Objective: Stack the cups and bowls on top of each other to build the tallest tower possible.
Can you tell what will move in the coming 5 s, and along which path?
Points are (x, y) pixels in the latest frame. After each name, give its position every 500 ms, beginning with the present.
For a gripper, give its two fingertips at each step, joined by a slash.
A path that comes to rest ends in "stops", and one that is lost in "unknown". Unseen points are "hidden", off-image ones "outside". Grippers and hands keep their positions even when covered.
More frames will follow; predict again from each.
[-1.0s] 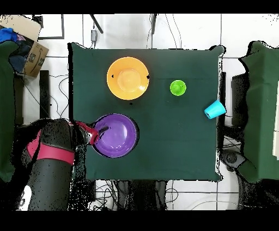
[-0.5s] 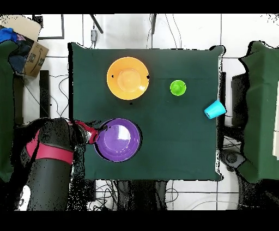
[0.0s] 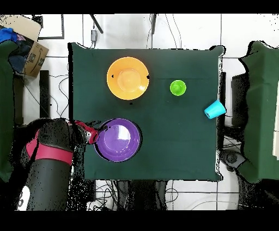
gripper: (98, 120)/(106, 124) (98, 120)/(106, 124) (98, 120)/(106, 124) (98, 120)/(106, 124) (99, 117)/(107, 121) (98, 113)/(107, 117) (93, 107)/(102, 111) (89, 105)/(98, 109) (88, 105)/(97, 109) (87, 103)/(96, 108) (86, 103)/(96, 107)

